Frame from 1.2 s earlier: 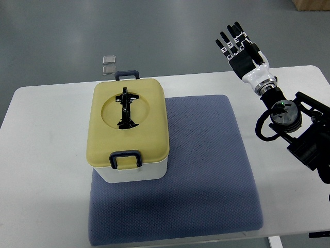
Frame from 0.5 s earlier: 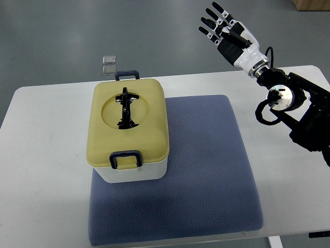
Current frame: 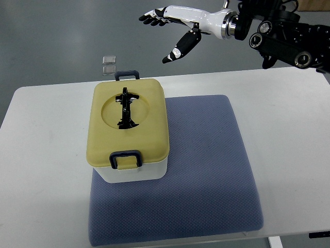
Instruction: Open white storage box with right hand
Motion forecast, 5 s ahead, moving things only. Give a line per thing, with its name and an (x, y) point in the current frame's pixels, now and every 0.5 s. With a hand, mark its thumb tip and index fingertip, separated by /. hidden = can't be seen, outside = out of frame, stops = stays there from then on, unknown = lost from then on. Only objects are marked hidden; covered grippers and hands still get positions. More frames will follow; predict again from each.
yellow box lid with black handle: (128, 122) (128, 122) (128, 122) (128, 122) (123, 105) (177, 67) (189, 89) (201, 111) (210, 130) stops
white and black robot hand: (164, 61)/(140, 19) (152, 86)/(107, 62) (137, 111)/(86, 97) (133, 107)/(113, 109) (131, 76)/(112, 79) (186, 40)/(170, 40) (196, 66)/(180, 66) (206, 92)/(190, 91) (213, 113)/(195, 112) (222, 97)/(193, 80) (237, 78)/(206, 55)

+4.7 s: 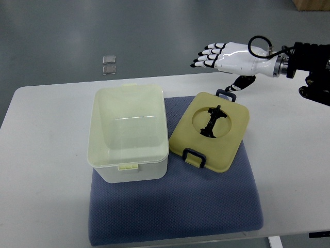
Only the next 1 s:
white and black robot hand: (227, 90)/(192, 66) (244, 70)/(216, 47) (260, 50)/(241, 28)

